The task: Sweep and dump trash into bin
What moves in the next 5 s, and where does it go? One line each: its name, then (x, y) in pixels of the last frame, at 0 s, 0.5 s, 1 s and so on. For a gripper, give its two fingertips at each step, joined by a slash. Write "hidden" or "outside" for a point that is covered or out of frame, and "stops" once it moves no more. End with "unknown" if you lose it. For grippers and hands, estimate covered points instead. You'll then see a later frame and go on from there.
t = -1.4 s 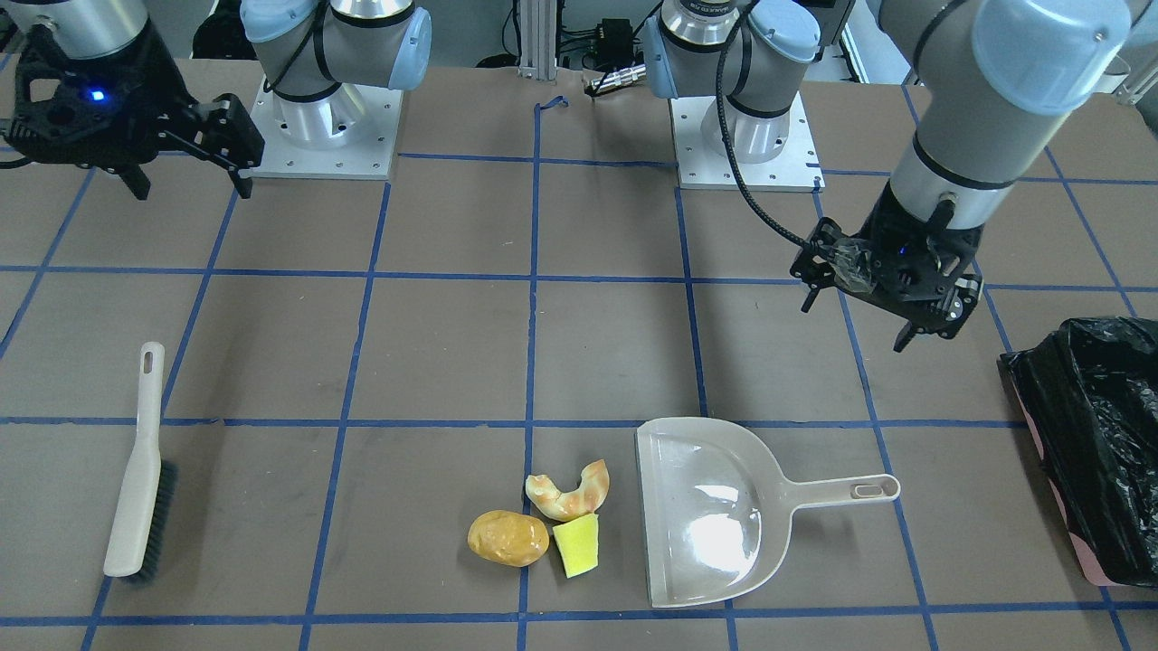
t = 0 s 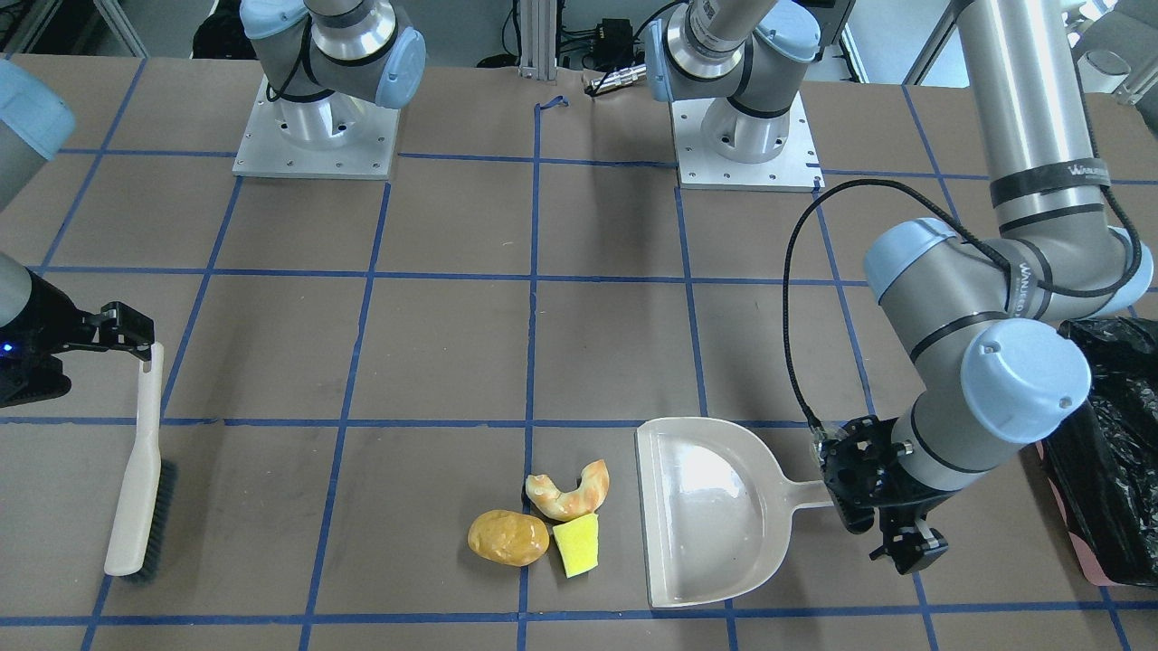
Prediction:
white hand brush: (139, 477) (139, 477) (139, 477) (139, 477) (142, 480) (144, 482) (146, 484) (204, 503) (299, 502) (381, 495) (453, 486)
robot's left gripper: (876, 551)/(838, 477) (849, 556)/(819, 484) (849, 534)/(821, 463) (845, 511)/(820, 441) (848, 515)/(826, 447) (844, 520)/(822, 453) (837, 508)/(824, 466) (837, 501)/(829, 476) (831, 492)/(829, 486) (830, 497)/(825, 480) (835, 510)/(821, 466)
robot's right gripper: (148, 355)/(65, 370) (165, 381)/(89, 396) (175, 392)/(103, 406) (174, 393)/(110, 406) (169, 394)/(122, 403) (158, 396)/(137, 400) (163, 401)/(142, 404) (224, 419)/(204, 421) (333, 421)/(313, 421) (419, 407)/(400, 405) (483, 404)/(464, 402)

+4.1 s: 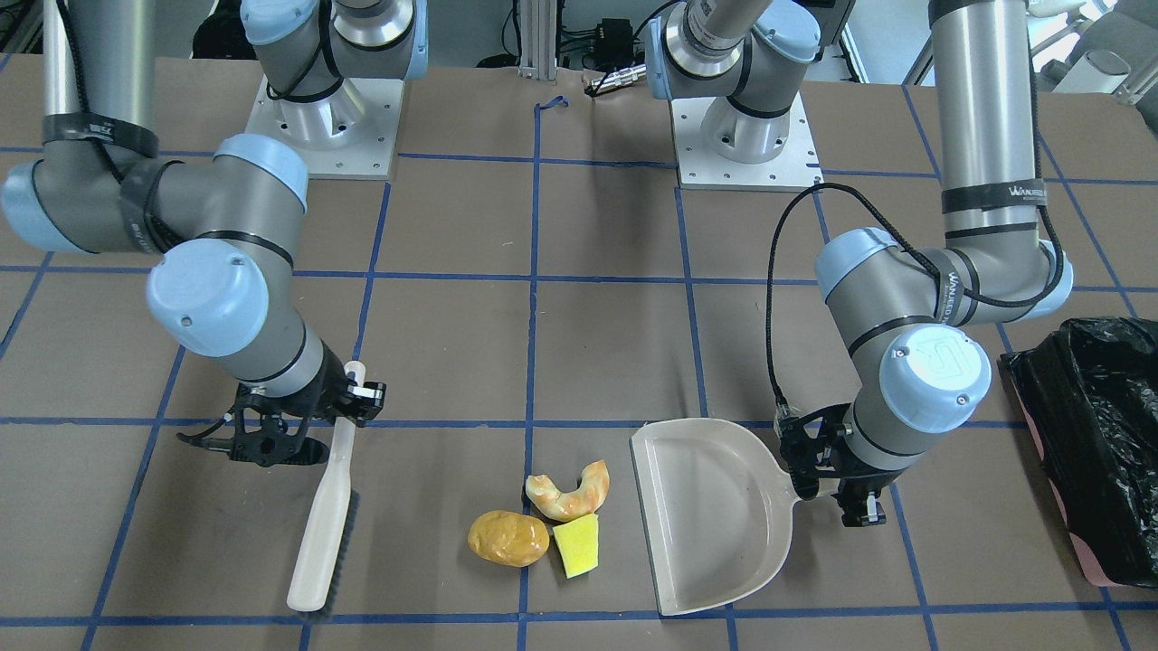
white hand brush: (329, 501) (402, 492) (469, 487) (524, 488) (579, 486) (633, 471) (677, 458) (677, 454) (646, 463) (588, 484) (578, 522)
golden potato-shaped piece: (508, 537) (510, 537) (525, 540) (568, 549) (610, 559) (639, 574) (661, 585) (656, 583) stops
croissant: (568, 492) (568, 492) (578, 494) (609, 501) (640, 506) (682, 507) (715, 508) stops
yellow sponge piece: (577, 544) (577, 544) (589, 547) (622, 554) (656, 561) (694, 566) (723, 570) stops
robot's right gripper: (361, 419)/(341, 418) (443, 404)/(424, 402) (497, 405)/(479, 403) (543, 400)/(526, 397) (607, 406)/(589, 403) (658, 395)/(640, 393) (703, 374)/(685, 372) (716, 362)/(697, 361) (675, 373)/(656, 369) (617, 386)/(597, 383) (576, 420)/(557, 419)

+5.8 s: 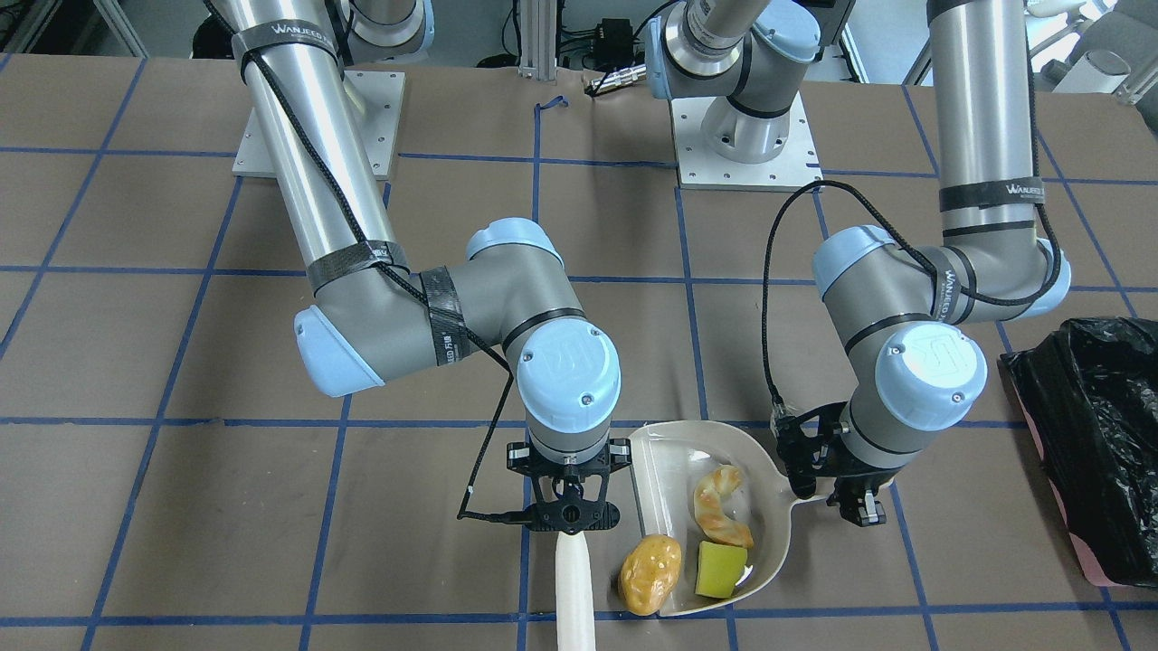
white hand brush: (574, 588) (602, 569) (628, 551) (625, 538) (605, 529) (454, 537) (288, 517) (194, 515) (126, 511) (129, 499) (132, 487)
white dustpan: (724, 514) (724, 514) (724, 514) (724, 513) (723, 512) (726, 516) (776, 512) (934, 467) (1051, 434) hidden hidden
golden potato-shaped piece: (650, 573) (662, 568) (674, 562) (687, 551) (698, 543) (704, 546) (759, 544) (919, 505) (1039, 476) hidden hidden
croissant: (720, 506) (720, 506) (720, 506) (724, 496) (727, 489) (732, 492) (779, 487) (927, 442) (1037, 409) hidden hidden
yellow sponge piece: (720, 570) (720, 570) (721, 569) (733, 559) (743, 550) (749, 555) (806, 551) (967, 511) (1087, 481) hidden hidden
robot's left gripper: (830, 499)/(822, 475) (830, 499)/(822, 475) (829, 499)/(821, 475) (828, 498)/(820, 474) (828, 498)/(820, 473) (824, 500)/(816, 476) (879, 499)/(867, 474) (1041, 464)/(1025, 436) outside outside outside
robot's right gripper: (580, 471)/(560, 472) (590, 473)/(570, 475) (619, 452)/(600, 456) (647, 424)/(629, 428) (600, 427)/(580, 429) (476, 429)/(455, 430) (305, 420)/(283, 420) (174, 425)/(152, 426) (175, 419)/(155, 420) (187, 408)/(167, 409) (178, 401)/(158, 401)

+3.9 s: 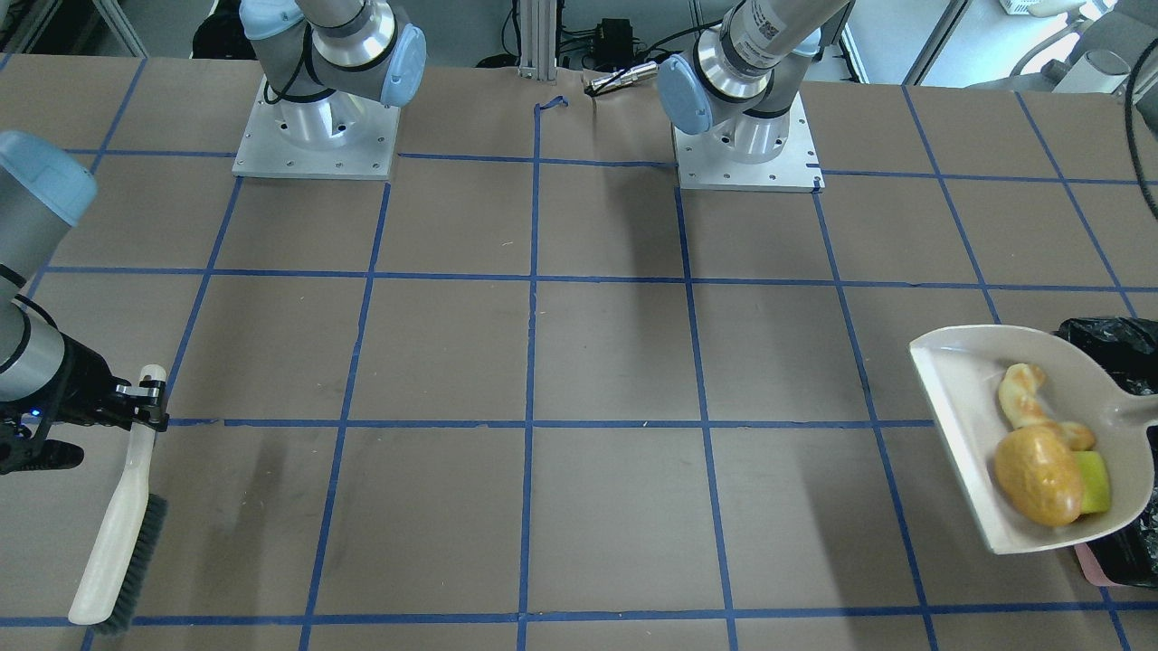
white hand brush: (125, 514) (128, 502) (131, 490) (134, 478) stops
white dustpan: (1051, 434) hidden hidden hidden hidden hidden (1156, 420) (1156, 418) (1156, 417) (1156, 416) hidden
golden potato-shaped piece: (1039, 476) hidden hidden hidden hidden hidden hidden hidden hidden (1154, 532) (1154, 532)
croissant: (1037, 409) hidden hidden hidden hidden hidden hidden hidden hidden (1144, 495) (1144, 495)
robot's left gripper: outside/(1156, 399) outside outside outside outside outside outside outside outside outside outside
robot's right gripper: (167, 424)/(146, 425) (188, 410)/(168, 411) (180, 402)/(160, 403) (171, 398)/(151, 399) (166, 397)/(147, 397) (170, 397)/(147, 397) (184, 387)/(116, 387) (151, 342)/(70, 340) (157, 311)/(68, 307) (217, 303)/(125, 301) (273, 281)/(181, 286)

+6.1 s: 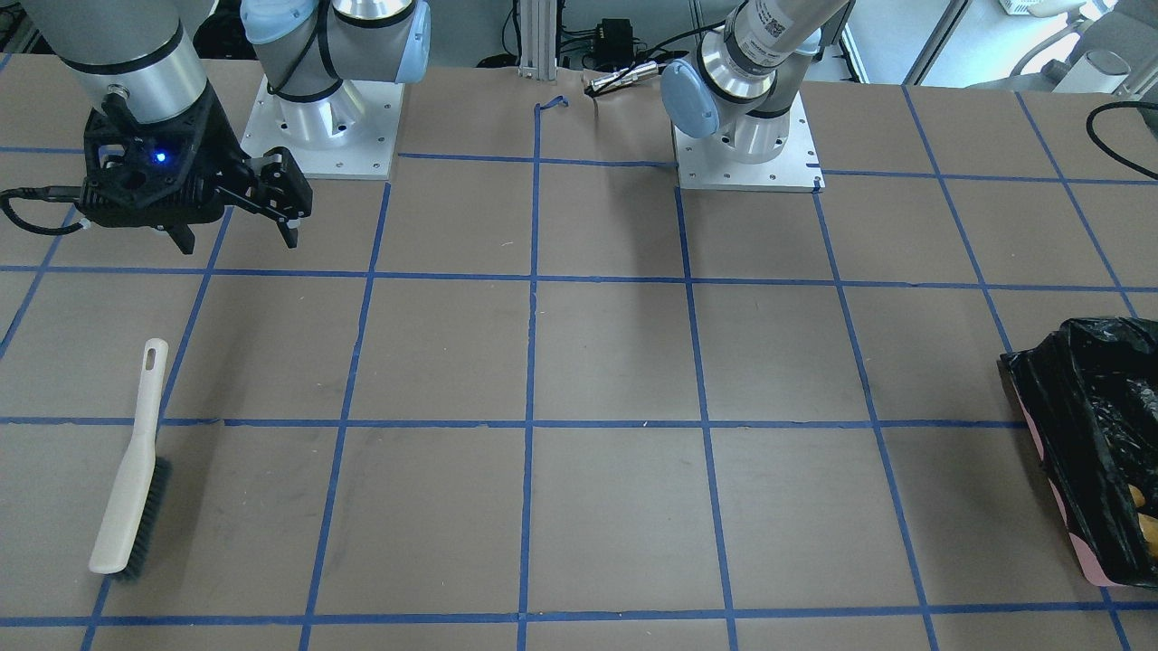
white dustpan: hidden (1156, 416) (1140, 424) (1111, 436) (1069, 450) (941, 478) (862, 485) (784, 492) (744, 498) (737, 502) (731, 506)
robot's left gripper: outside outside outside outside outside (1080, 434)/(1058, 407) (950, 469)/(940, 441) (899, 509)/(895, 482) (845, 527)/(843, 500) stops

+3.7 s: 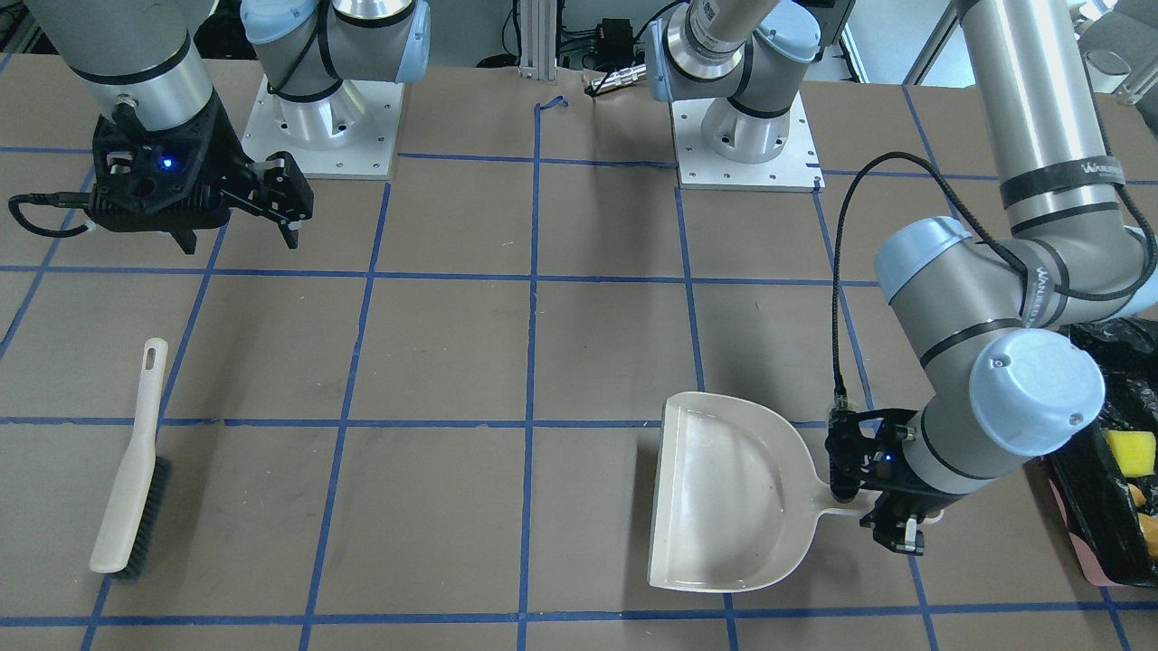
white dustpan: (747, 495) (741, 500) (734, 504) (728, 508) (732, 512) stops
robot's left gripper: (868, 520)/(866, 493) (836, 525)/(835, 498) (834, 524)/(833, 498) (838, 530)/(835, 504) (842, 535)/(839, 509) (843, 542)/(834, 492) (863, 530)/(835, 462) (881, 436)/(818, 374) (897, 313)/(813, 275) (899, 208)/(808, 187) (867, 172)/(774, 158)

